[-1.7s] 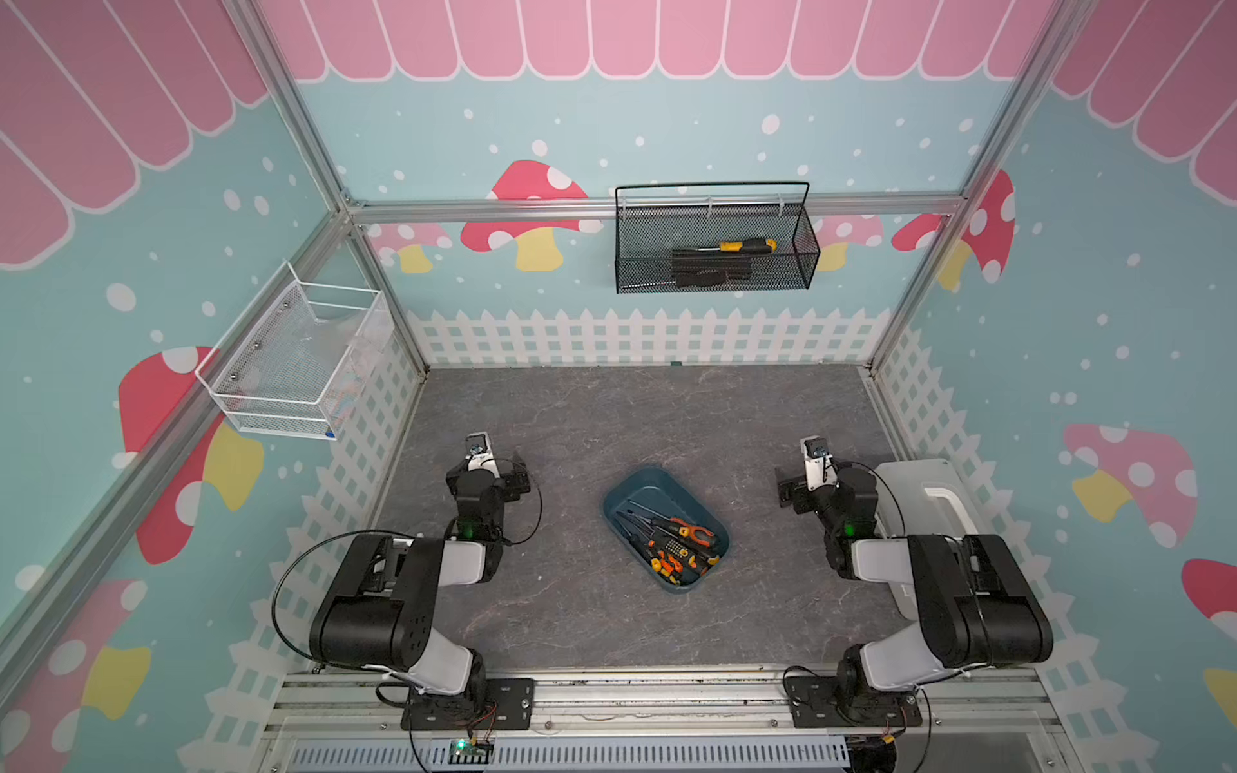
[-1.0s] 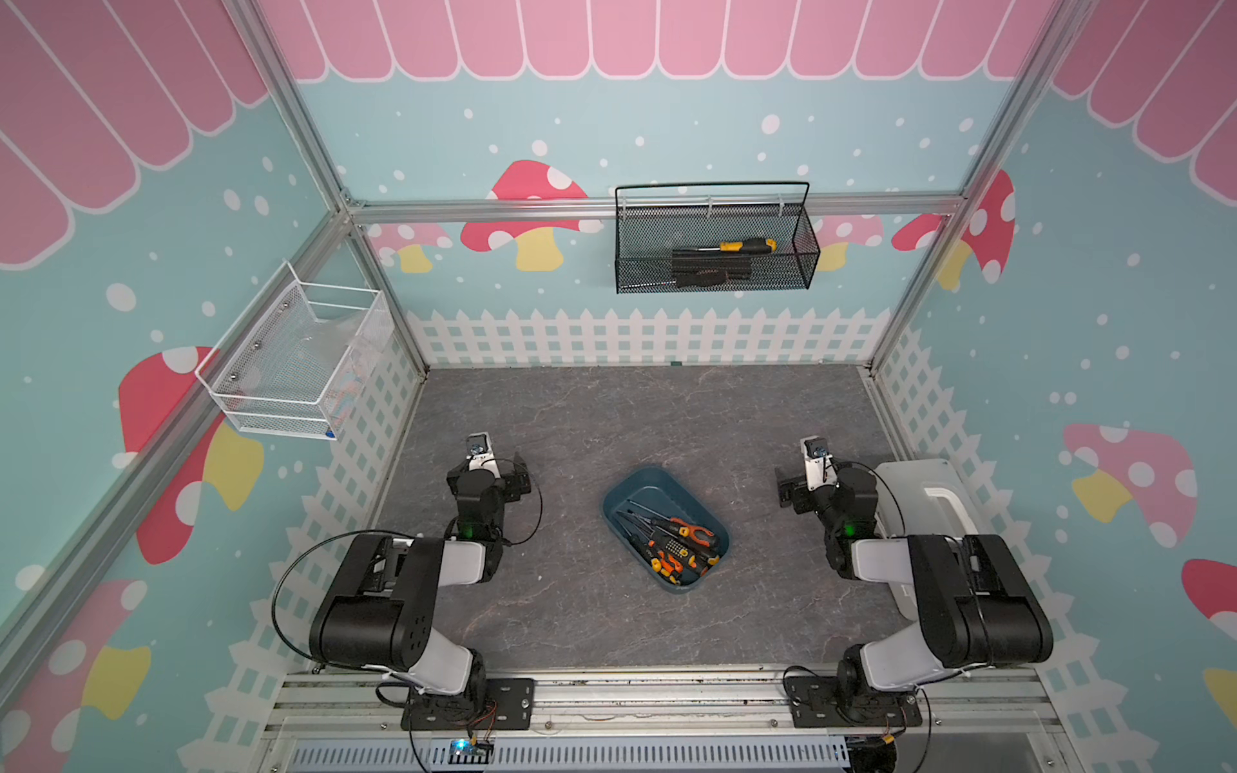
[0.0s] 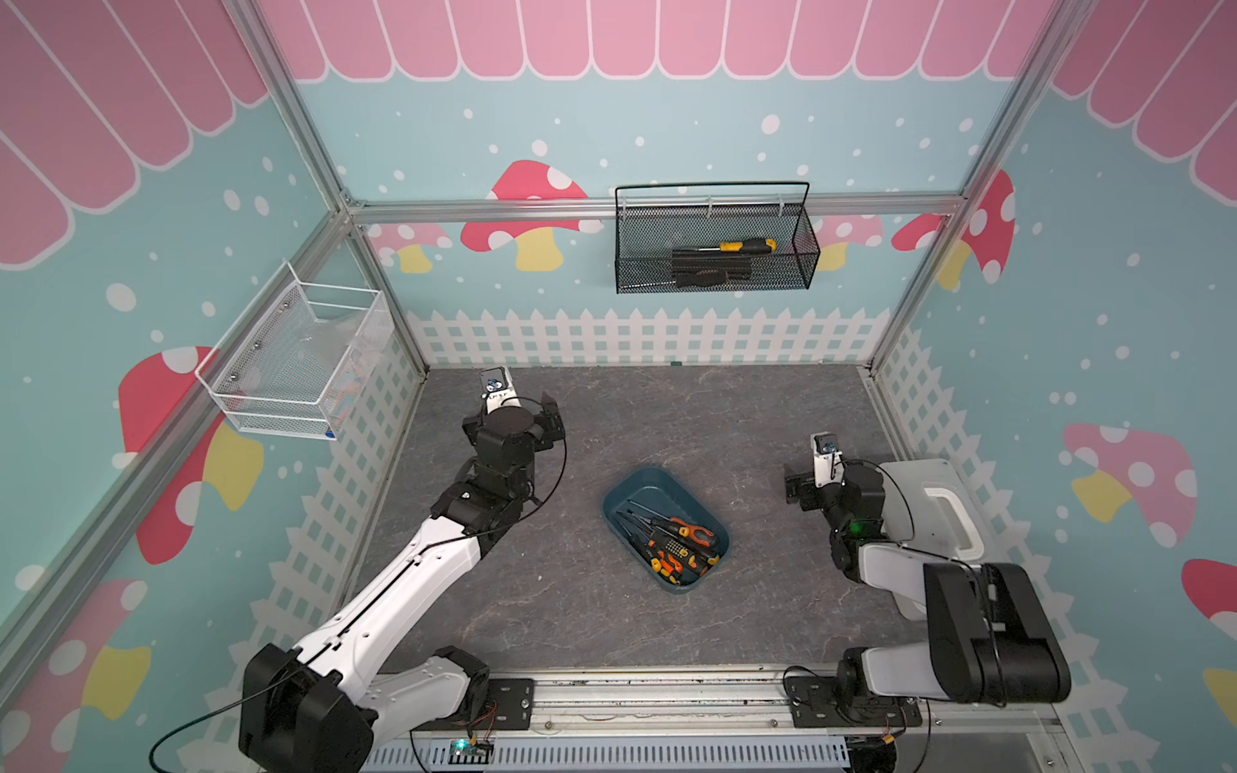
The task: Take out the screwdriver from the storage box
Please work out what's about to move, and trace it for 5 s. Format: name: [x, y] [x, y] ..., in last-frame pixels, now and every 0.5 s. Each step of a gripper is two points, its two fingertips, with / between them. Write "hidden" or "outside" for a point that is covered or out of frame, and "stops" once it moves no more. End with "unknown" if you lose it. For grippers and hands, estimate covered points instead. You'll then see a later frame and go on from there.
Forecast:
teal storage box: [667, 528] [667, 528] [667, 528] [667, 528] [661, 528] [654, 524] [647, 508] [647, 506] [644, 507] [635, 506] [616, 500]
long black and yellow screwdriver: [680, 539] [680, 539] [680, 539] [680, 539] [676, 541] [669, 540] [663, 526] [662, 526] [660, 523] [660, 516] [666, 509]
black screwdriver with yellow cap: [675, 545] [675, 545] [675, 545] [675, 545] [668, 546] [661, 544] [659, 531] [659, 529] [656, 528] [648, 527] [630, 521]
orange and black screwdriver: [678, 526] [678, 526] [678, 526] [678, 526] [673, 528] [665, 528] [659, 514] [659, 512] [655, 512] [644, 510] [629, 504]
black screwdriver with silver shaft: [669, 535] [669, 535] [669, 535] [669, 535] [663, 536] [656, 534] [651, 519] [651, 518] [648, 518] [639, 516] [621, 511]
robot's left gripper: [491, 407]/[546, 396] [565, 482]/[610, 470] [575, 501]/[608, 487] [592, 521]/[618, 510] [608, 511]/[609, 511] [594, 500]/[596, 499] [588, 480]/[590, 480] [587, 480]/[589, 479] [585, 481]/[588, 481] [576, 480]/[578, 480] [559, 469]/[562, 469]
robot's right gripper: [788, 465]/[835, 457] [779, 446]/[829, 436] [718, 500]/[759, 472] [691, 516]/[725, 481] [687, 520]/[718, 485] [666, 529]/[691, 498] [639, 536]/[660, 514] [640, 537]/[651, 525] [643, 534]/[651, 526] [646, 525]/[654, 517] [667, 523]/[676, 515]

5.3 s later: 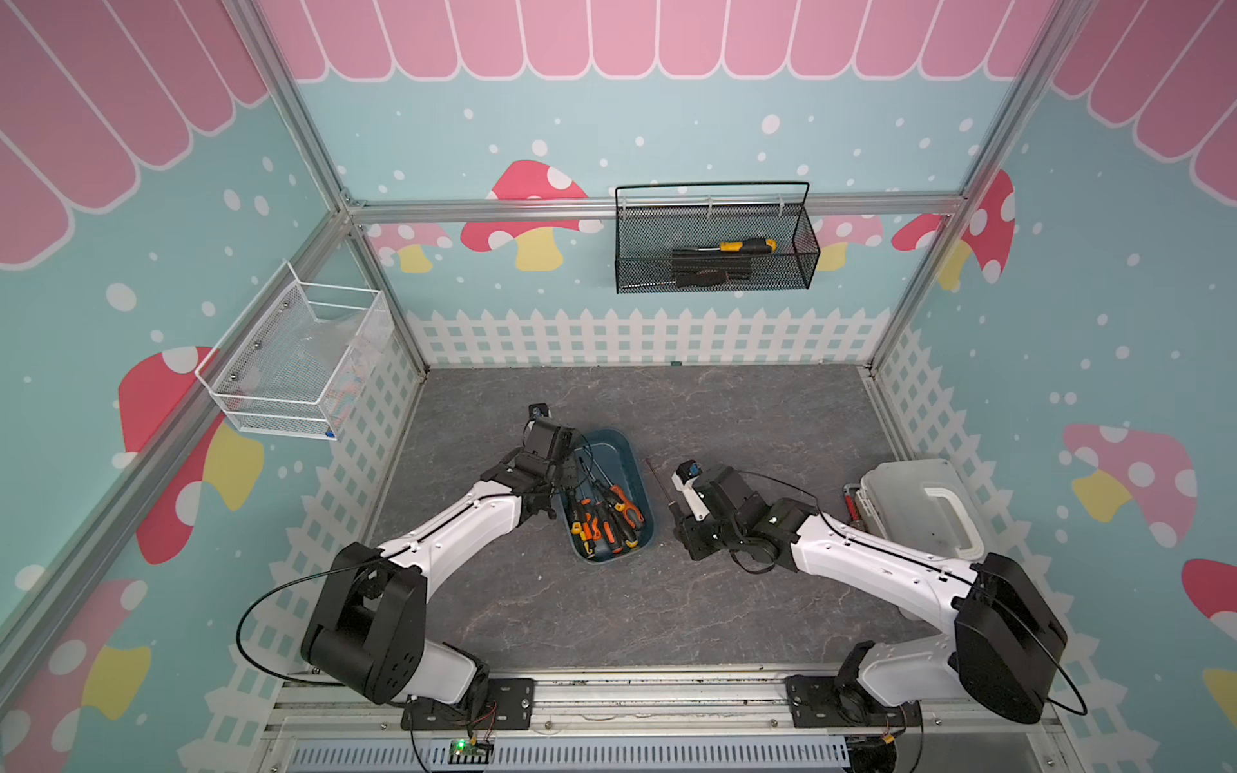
long black and yellow screwdriver: [673, 506] [681, 517] [685, 523] [687, 527] stops
robot's left gripper: [554, 458]/[556, 458] [564, 450]/[567, 450] [574, 448]/[576, 448] stops
robot's right gripper: [677, 532]/[687, 528] [678, 542]/[689, 542] [682, 546]/[693, 547] [682, 544]/[693, 545] [682, 546]/[695, 547] [681, 545]/[695, 546] [679, 544]/[697, 546] [674, 535]/[700, 535] [635, 496]/[662, 483] [610, 497]/[632, 482] [616, 502]/[635, 490]

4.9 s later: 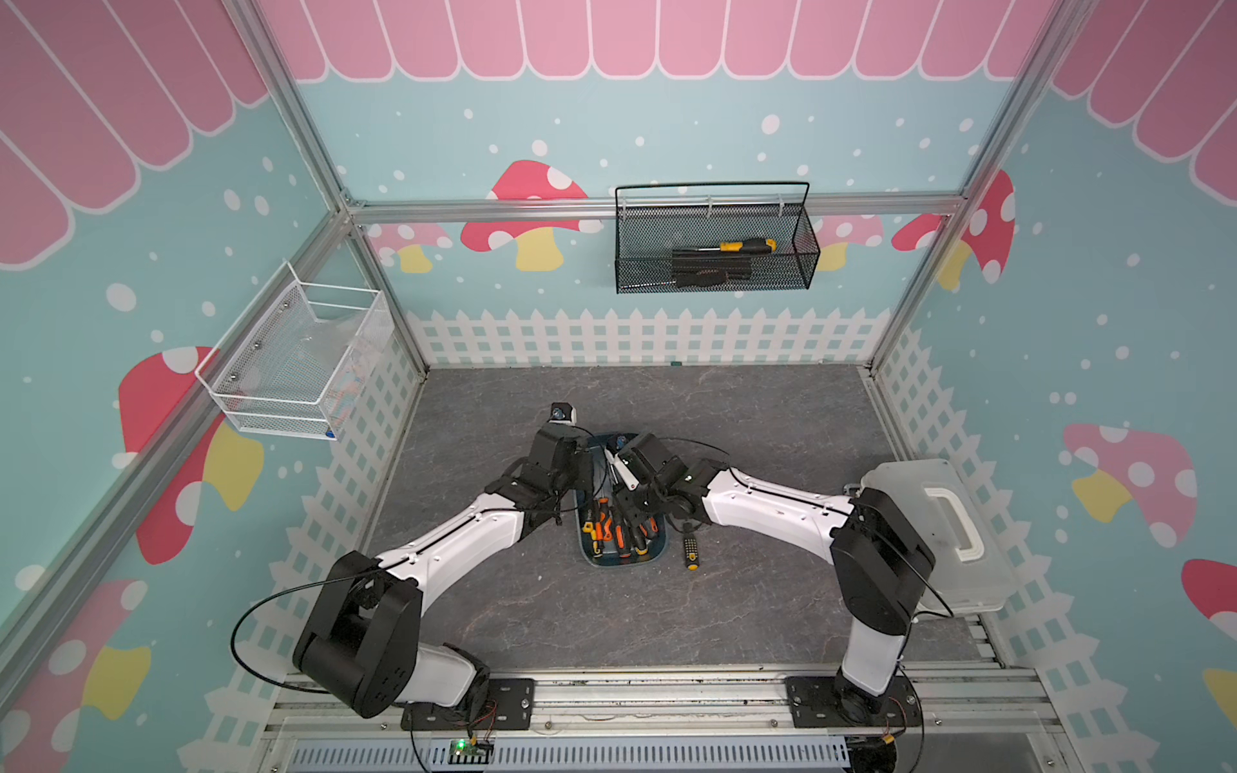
black screwdriver with yellow cap: [632, 524] [632, 524] [632, 524] [634, 526] [636, 529] [636, 528] [636, 528] [636, 528] [642, 526] [673, 533] [703, 539]
robot's right gripper: [616, 504]/[635, 491] [618, 495]/[631, 486] [615, 500]/[625, 493] [612, 499]/[621, 493] [621, 511]/[632, 503] [630, 528]/[642, 520] [625, 525]/[636, 518] [630, 524]/[636, 519] [627, 516]/[633, 511] [681, 521]/[688, 518] [700, 533]/[707, 532]

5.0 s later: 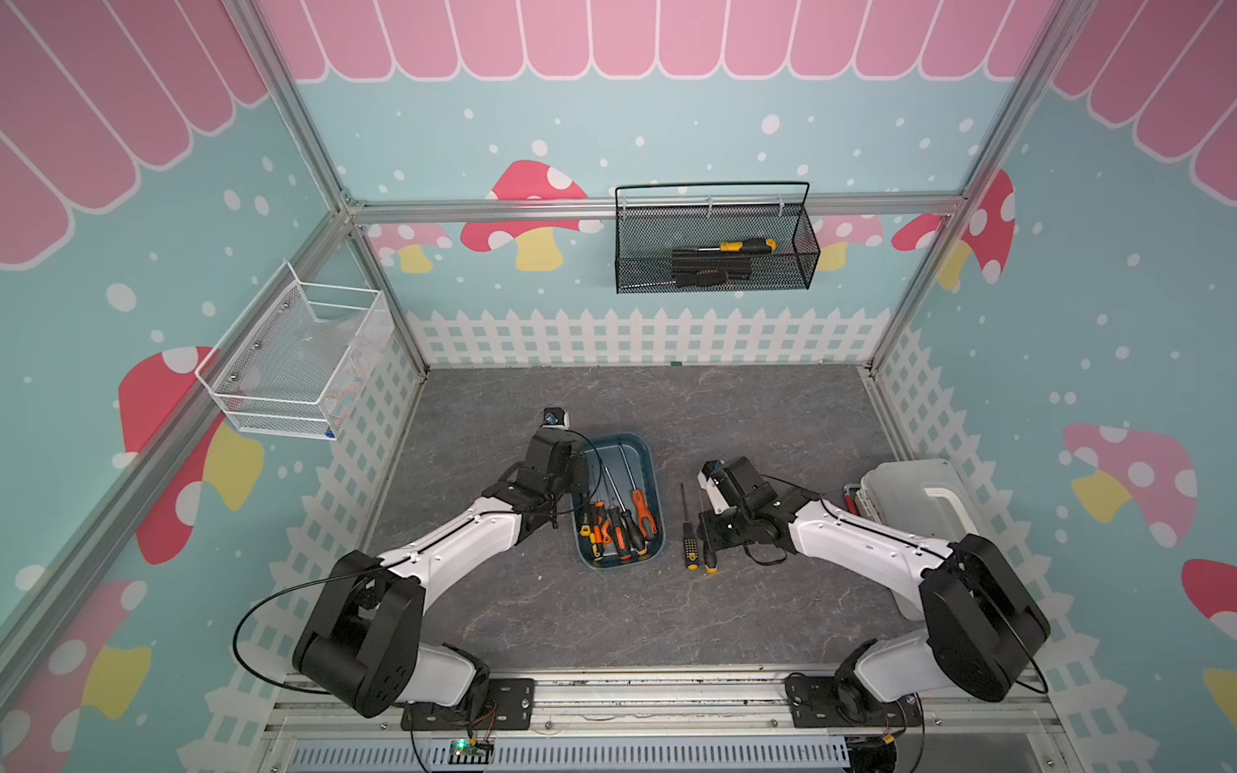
robot's right gripper: [700, 533]/[707, 531] [703, 531]/[710, 531] [699, 532]/[706, 531] [698, 532]/[704, 531] [697, 530]/[704, 530] [696, 530]/[704, 530] [695, 528]/[705, 528] [698, 527]/[710, 527] [640, 478]/[655, 473] [635, 501]/[649, 494] [633, 502]/[646, 494]

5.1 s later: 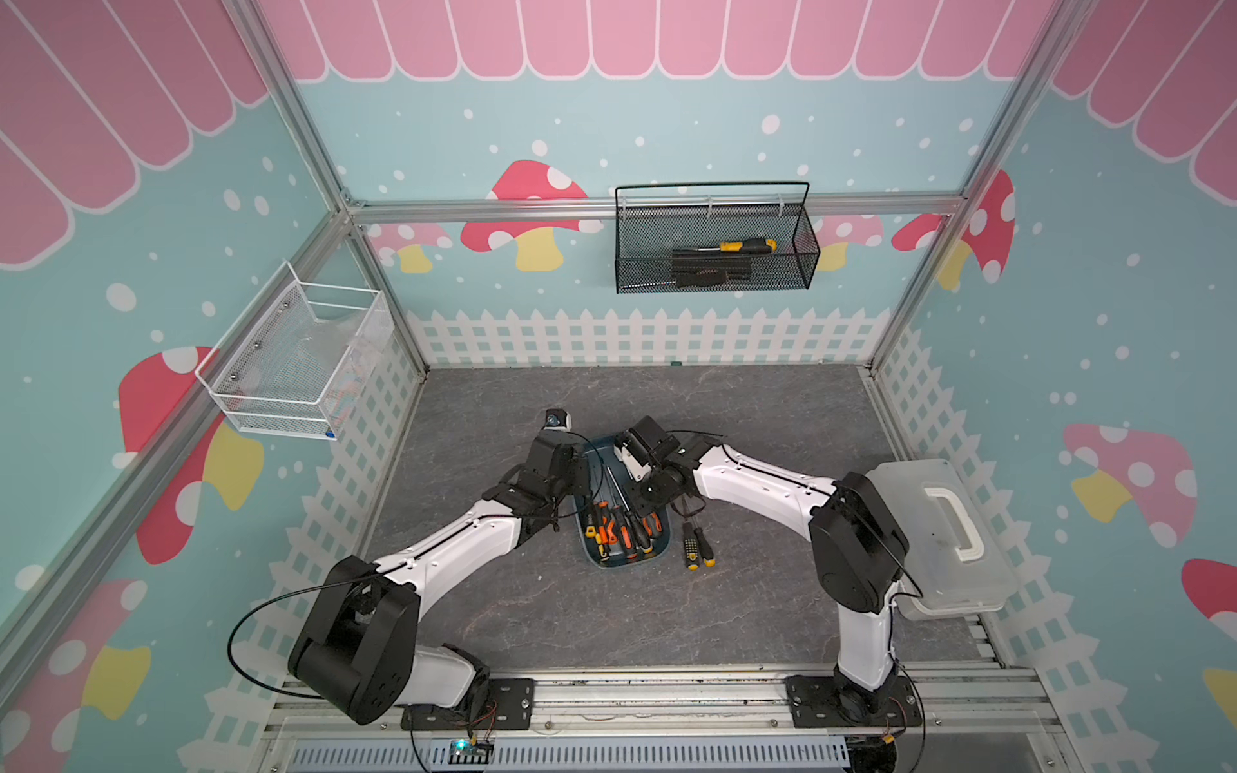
orange and black screwdriver: [642, 502] [642, 501] [642, 501] [640, 499] [647, 493] [702, 512] [721, 526] stops
robot's right gripper: [633, 503]/[646, 495] [631, 501]/[644, 494] [634, 500]/[643, 495] [635, 502]/[644, 498] [643, 497]/[651, 493] [696, 514]/[705, 511] [714, 522]/[723, 520] [713, 523]/[721, 522] stops

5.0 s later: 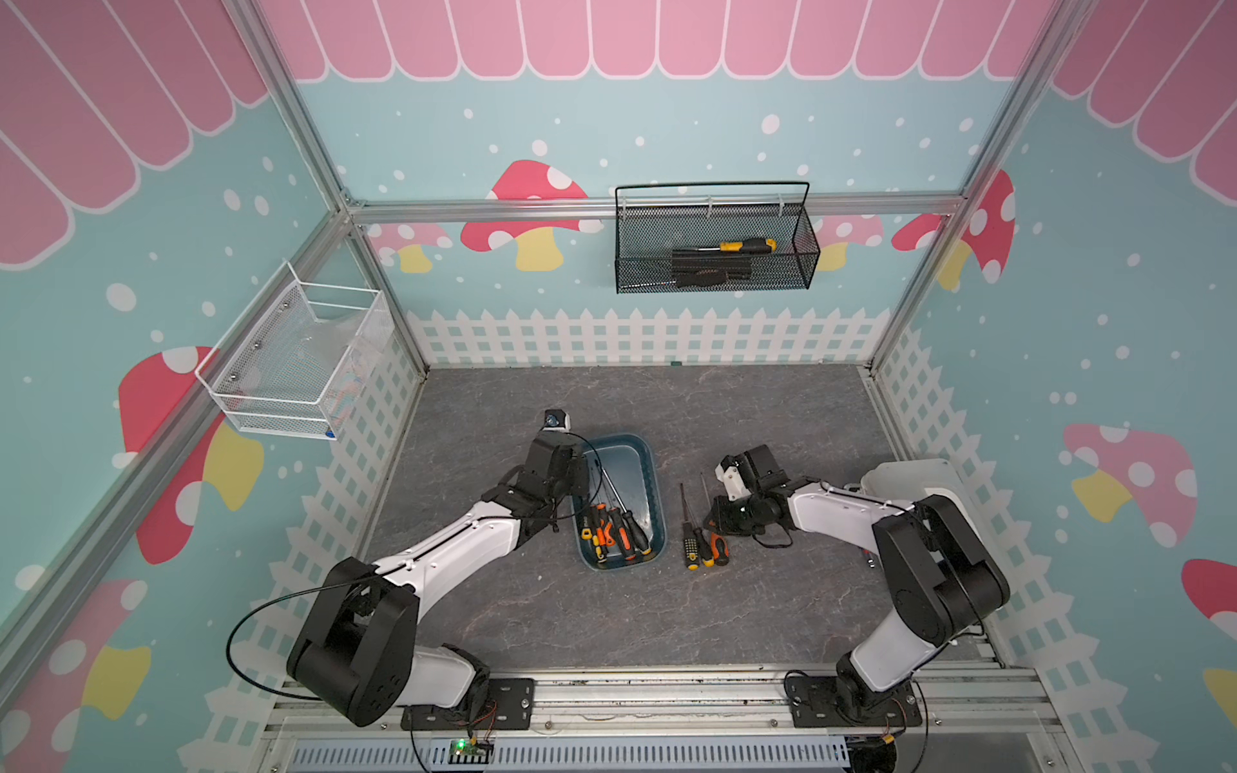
robot's right gripper: [706, 525]/[714, 526] [705, 527]/[718, 528] [708, 519]/[725, 521] [673, 485]/[697, 478] [638, 513]/[658, 502] [630, 522]/[647, 511] [628, 521]/[640, 514] [628, 521]/[640, 514] [630, 514]/[640, 509] [628, 511]/[635, 508] [622, 498]/[628, 495]

